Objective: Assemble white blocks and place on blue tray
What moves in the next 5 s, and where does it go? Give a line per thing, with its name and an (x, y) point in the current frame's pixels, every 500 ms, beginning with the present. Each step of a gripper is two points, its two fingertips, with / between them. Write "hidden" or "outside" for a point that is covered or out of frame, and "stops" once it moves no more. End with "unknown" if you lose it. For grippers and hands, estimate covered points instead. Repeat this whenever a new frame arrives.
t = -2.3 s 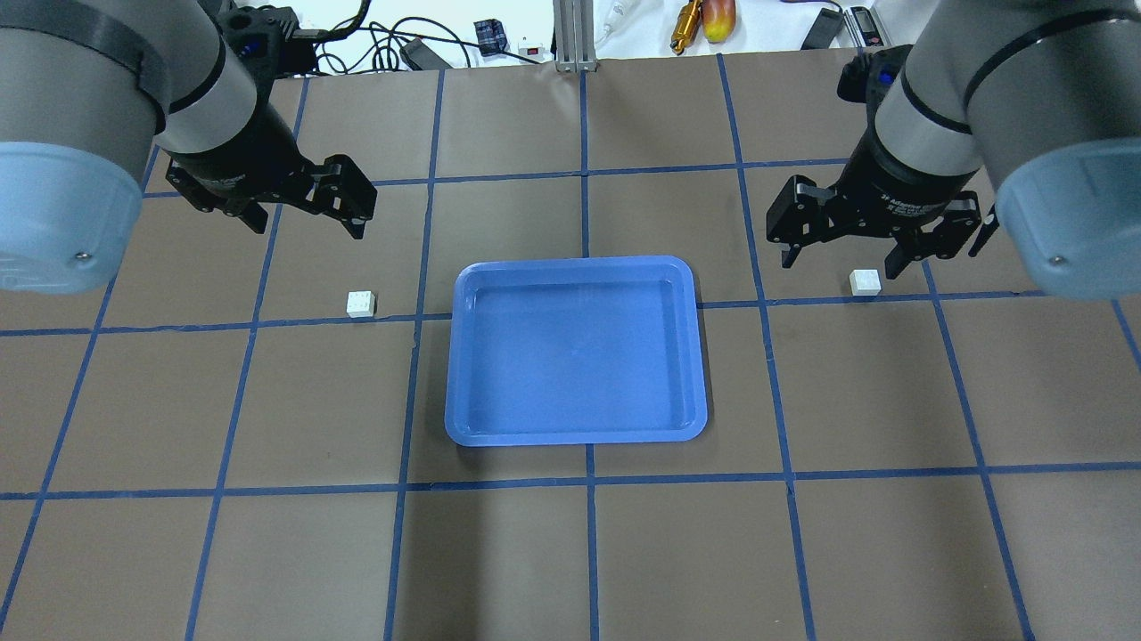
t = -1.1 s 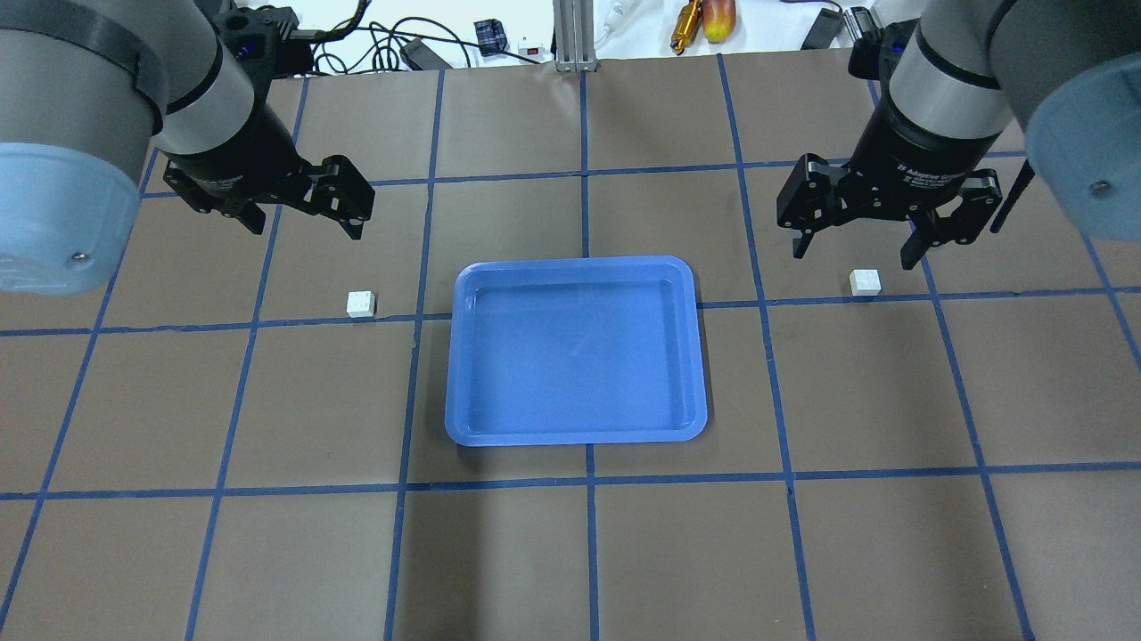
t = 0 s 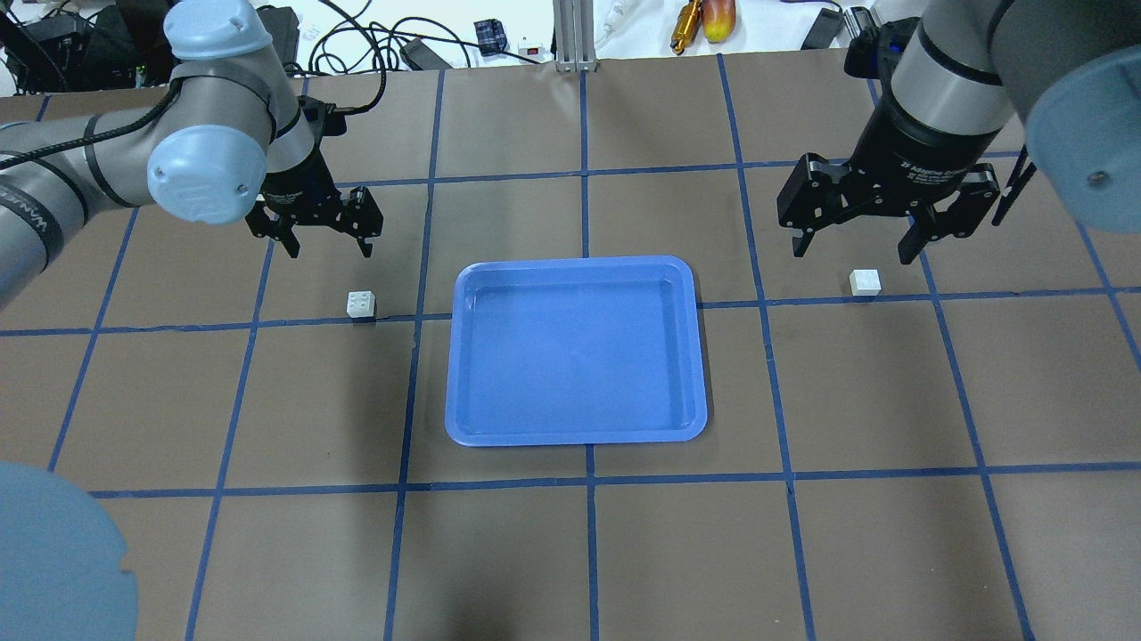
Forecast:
small white block: (360, 304) (360, 304) (360, 304) (359, 304) (361, 298) (391, 281) (497, 304) (553, 327) (564, 338) stops
robot's left gripper: (300, 252)/(366, 251) (309, 284)/(371, 282) (321, 298)/(380, 296) (329, 303)/(381, 302) (347, 307)/(370, 306) (378, 284)/(401, 284) (484, 306)/(509, 305) (542, 331)/(567, 329) (561, 341)/(585, 338) (553, 350)/(592, 345) (546, 337)/(602, 328)
robot's right gripper: (801, 250)/(898, 256) (874, 239)/(956, 223) (930, 235)/(984, 202) (955, 249)/(972, 204) (950, 256)/(952, 206) (936, 267)/(928, 214) (908, 300)/(892, 247) (894, 314)/(879, 264) (890, 312)/(877, 264) (885, 307)/(873, 257) (884, 306)/(871, 256)

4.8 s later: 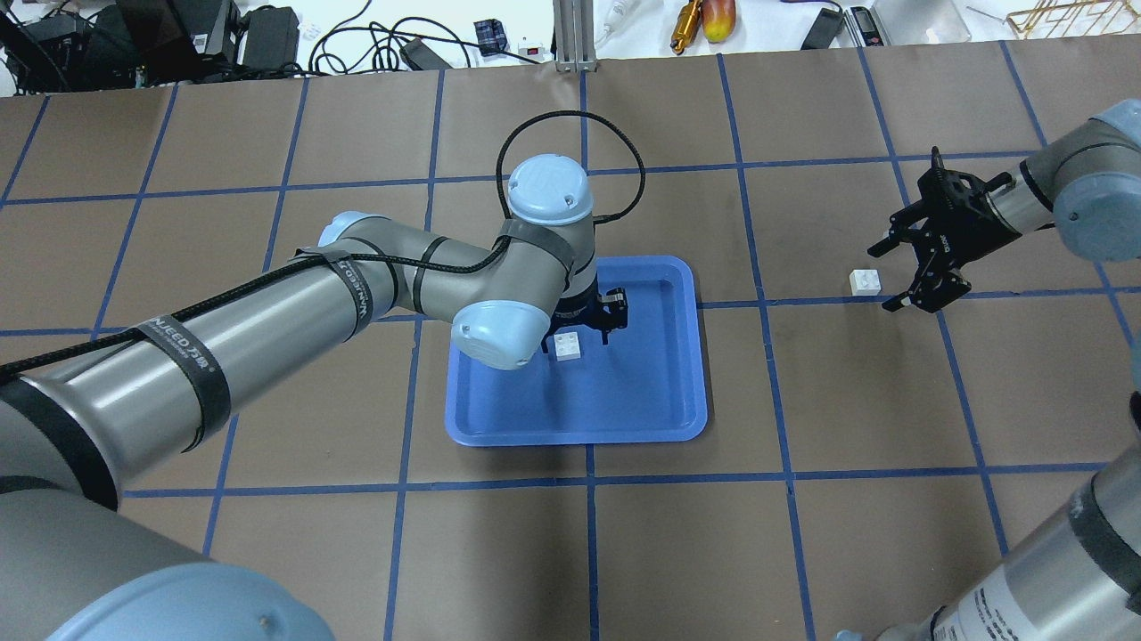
small white block: (865, 281) (865, 281) (865, 281) (865, 283) (861, 282) (819, 270) (732, 260) (649, 275) (624, 305) (610, 318) (607, 325)
robot's left gripper: (547, 347)/(601, 340) (528, 310)/(587, 296) (494, 301)/(554, 283) (490, 305)/(547, 285) (499, 312)/(544, 297) (527, 313)/(527, 313) (529, 325)/(529, 325) (532, 332)/(532, 332) (533, 344)/(533, 344) stops
robot's right gripper: (884, 306)/(871, 256) (883, 307)/(870, 258) (881, 310)/(868, 261) (875, 308)/(865, 268) (866, 299)/(861, 280) (842, 280)/(837, 260) (735, 273)/(731, 252) (648, 286)/(645, 265) (620, 320)/(620, 298) (610, 333)/(610, 311) (607, 341)/(607, 319)

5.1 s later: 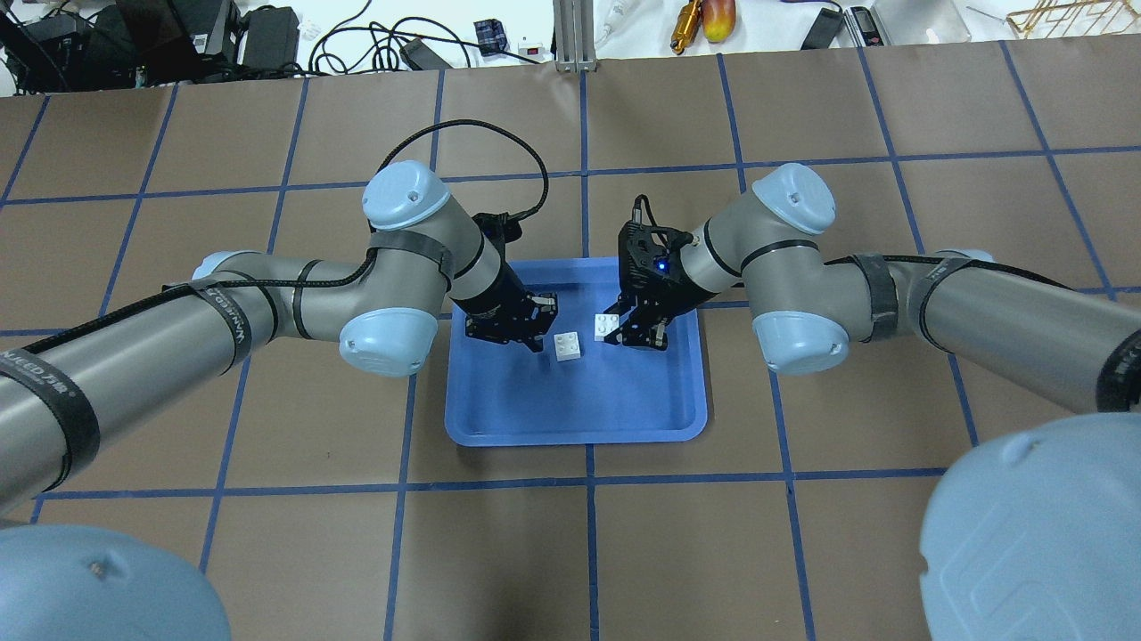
small white block: (606, 326) (599, 337) (595, 343) stops
robot's left gripper: (538, 347)/(539, 346) (538, 347)/(539, 346) (538, 347)/(539, 347) (538, 348)/(539, 348) (538, 348)/(539, 348) (542, 348)/(542, 348) (550, 348)/(551, 348) (552, 347)/(552, 347) (535, 298)/(536, 298) (477, 238)/(477, 238) (392, 220)/(393, 220)
robot's right gripper: (605, 343)/(605, 321) (600, 350)/(599, 328) (599, 356)/(598, 335) (591, 361)/(591, 340) (591, 368)/(593, 330) (593, 347)/(612, 298) (639, 301)/(684, 269) (722, 244)/(791, 237) (793, 227)/(884, 236) (808, 224)/(907, 241) (813, 227)/(914, 242)

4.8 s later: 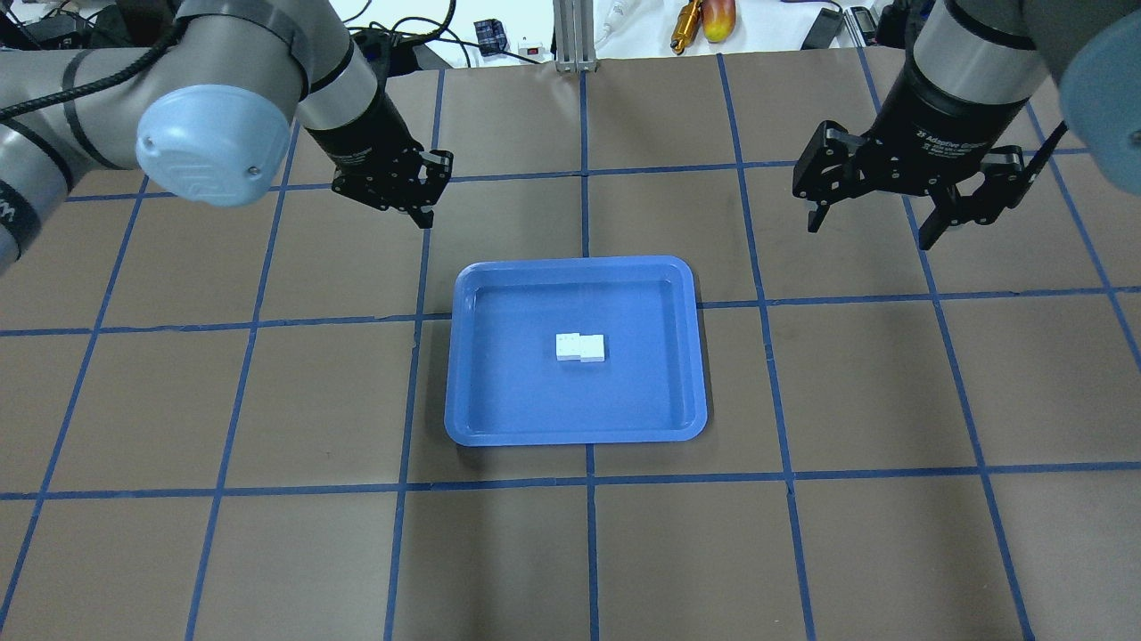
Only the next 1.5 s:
robot's left gripper: (429, 223)/(430, 223) (333, 208)/(349, 209) (268, 201)/(353, 201) (240, 206)/(333, 203)

